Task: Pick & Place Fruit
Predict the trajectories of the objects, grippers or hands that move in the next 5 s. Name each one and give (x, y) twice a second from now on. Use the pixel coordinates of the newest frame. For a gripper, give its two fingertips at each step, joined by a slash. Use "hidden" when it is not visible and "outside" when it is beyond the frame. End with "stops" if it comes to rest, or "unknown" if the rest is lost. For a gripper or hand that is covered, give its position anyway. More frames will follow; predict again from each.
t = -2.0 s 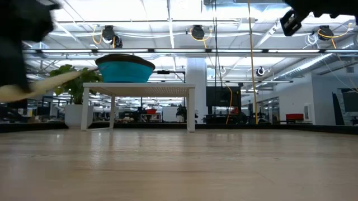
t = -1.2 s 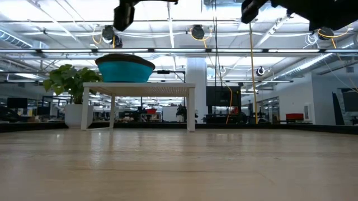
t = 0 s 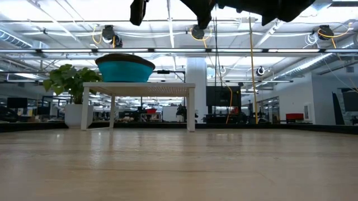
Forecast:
knife with cream handle: hidden hidden hidden (186, 1) (191, 11) (197, 24) (201, 35) (192, 40) (181, 48) (178, 55) (174, 56)
robot's left gripper: outside outside outside outside (181, 16)/outside (158, 53)/(168, 42) (139, 76)/(149, 69) (120, 73)/(125, 63) (99, 74)/(100, 64) (92, 77)/(90, 68) (92, 82)/(88, 72)
robot's right gripper: outside outside outside outside (185, 6)/(185, 12) (196, 25)/(197, 30) (196, 30)/(198, 34) (186, 36)/(188, 40) (175, 47)/(178, 50) (176, 57)/(179, 59) (172, 59)/(175, 62)

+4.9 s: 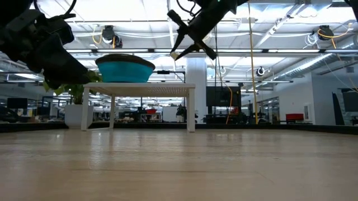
knife with cream handle: (175, 55) (174, 60) (173, 59) (177, 52) (175, 35) (173, 17) (176, 13) (177, 10) (177, 12) (176, 11) (173, 12)
robot's left gripper: (91, 81)/(88, 72) (92, 82)/(88, 73) (106, 48)/(104, 33) (115, 14)/outside outside outside outside outside outside outside outside
robot's right gripper: (172, 55)/(175, 59) (172, 60)/(175, 63) (170, 57)/(173, 60) (173, 49)/(177, 51) (173, 28)/(177, 29) (169, 16)/(173, 17) (173, 9)/(177, 9) (173, 9)/(177, 9) (173, 9)/(177, 9) (173, 10)/(177, 10) (172, 12)/(176, 12)

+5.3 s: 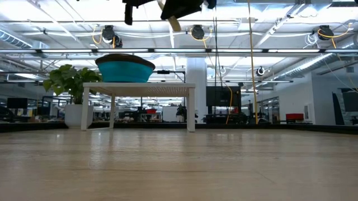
knife with cream handle: (169, 14) (169, 19) (170, 23) (173, 31) (184, 53) (186, 63) (186, 52) (187, 38) (193, 22) (196, 19) (196, 21)
robot's left gripper: outside (164, 2)/(164, 2) (162, 8)/(162, 8) (178, 20)/(178, 20) (184, 43)/(184, 43) (183, 50)/(183, 50) (181, 43)/(181, 43) (188, 32)/(188, 32) (195, 18)/(195, 18) (196, 13)/(196, 13) (197, 14)/(197, 14)
robot's right gripper: (164, 17)/(171, 18) (166, 25)/(177, 26) (195, 37)/(202, 35) (210, 50)/(214, 51) (228, 44)/(230, 48) (232, 47)/(234, 51) (233, 47)/(234, 50) (224, 27)/(224, 31) (211, 7)/(210, 22) (198, 13)/(200, 38) (192, 16)/(193, 34)

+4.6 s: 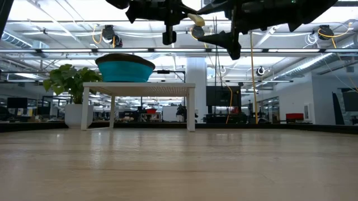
knife with cream handle: (196, 19) (196, 21) (196, 26) (196, 26) (197, 33) (192, 46) (186, 61) (185, 70) (181, 77) stops
robot's left gripper: (196, 13)/(196, 13) (197, 14)/(197, 14) (197, 14)/(197, 14) (197, 17)/(197, 13) (185, 35)/(187, 25) (178, 25)/(180, 19) (178, 10)/(178, 5) (167, 4)/outside (149, 1)/outside stops
robot's right gripper: (196, 15)/(198, 39) (192, 16)/(193, 32) (193, 22)/(193, 25) (193, 24)/(193, 27) (194, 34)/(194, 36) (193, 45)/(194, 47) (182, 59)/(183, 61) (184, 67)/(185, 69) (177, 75)/(179, 77) stops

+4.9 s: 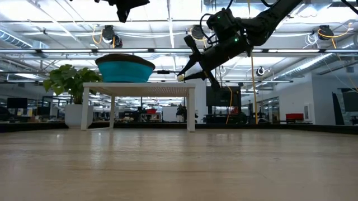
robot's left gripper: (149, 1)/outside (149, 1)/outside (149, 0)/outside outside (149, 0)/outside (147, 2)/outside (138, 13)/(137, 8) (118, 10)/(116, 4) (116, 6)/outside stops
robot's right gripper: (178, 76)/(179, 79) (177, 76)/(179, 79) (177, 75)/(180, 81) (177, 74)/(180, 81) (177, 73)/(181, 78) (181, 53)/(181, 53) (178, 55)/(178, 55) (167, 67)/(167, 67) (168, 73)/(168, 73) (167, 80)/(167, 80) (169, 82)/(169, 82)

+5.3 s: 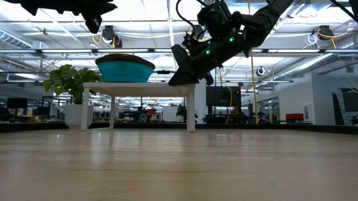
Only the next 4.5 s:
robot's left gripper: (116, 6)/outside (116, 6)/outside (112, 9)/(109, 3) (99, 14)/(96, 8) (92, 27)/(90, 21) (87, 40)/(85, 34) (90, 59)/(87, 54) (91, 46)/(88, 39) (88, 32)/(84, 25) (88, 51)/(86, 45)
robot's right gripper: (170, 83)/(170, 83) (170, 83)/(170, 83) (180, 70)/(180, 70) (217, 52)/(217, 52) (249, 59)/(249, 59) (260, 70)/(260, 70) (262, 73)/(262, 73) stops

